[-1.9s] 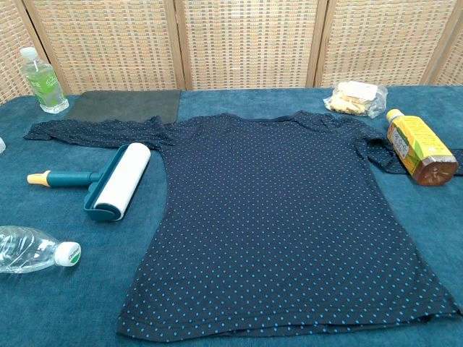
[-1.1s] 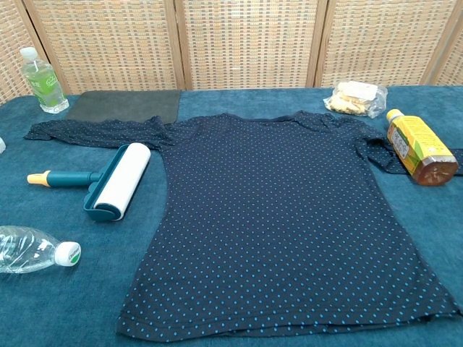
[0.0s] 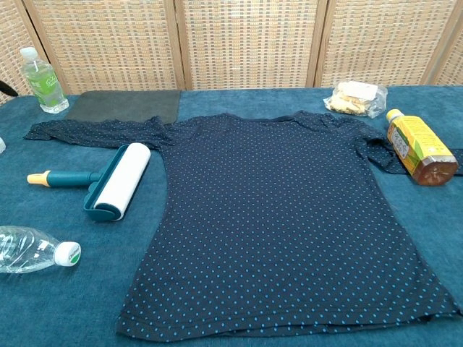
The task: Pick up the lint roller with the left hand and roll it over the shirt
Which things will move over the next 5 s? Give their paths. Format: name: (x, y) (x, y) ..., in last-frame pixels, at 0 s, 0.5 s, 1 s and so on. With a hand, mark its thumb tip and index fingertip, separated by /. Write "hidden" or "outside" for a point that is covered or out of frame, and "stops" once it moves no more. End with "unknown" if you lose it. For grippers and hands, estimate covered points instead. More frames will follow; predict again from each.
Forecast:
teal and white lint roller: (104, 181) (104, 181) (104, 181) (104, 181) (104, 181) (106, 181) (107, 181) (109, 155) (117, 131) (147, 148) (158, 154)
left robot hand: (0, 137)/(17, 95) (19, 166)/(33, 140) (39, 175)/(50, 152) (53, 184)/(60, 164) (60, 189)/(67, 170) (66, 189)/(73, 172) (70, 191)/(75, 175) (72, 165)/(76, 148) (76, 135)/(83, 118) (108, 142)/(116, 126) (121, 144)/(129, 128)

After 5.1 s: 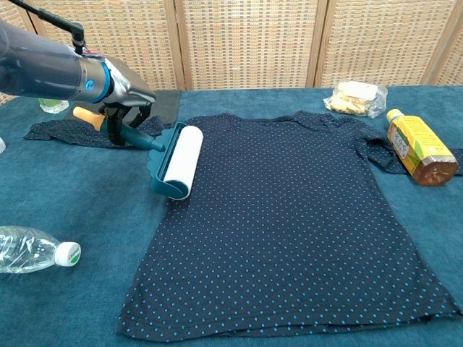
teal and white lint roller: (159, 154) (170, 164) (198, 168) (216, 171) (169, 168) (152, 167) (200, 176) (223, 178) (187, 171) (141, 159) (120, 161)
left robot hand: (122, 145)/(130, 128) (133, 155)/(142, 137) (160, 165)/(168, 147) (177, 168)/(186, 150) (130, 163)/(140, 145) (114, 163)/(123, 145) (158, 174)/(167, 155) (181, 176)/(190, 156) (147, 169)/(156, 149) (102, 162)/(109, 142) (77, 164)/(95, 129)

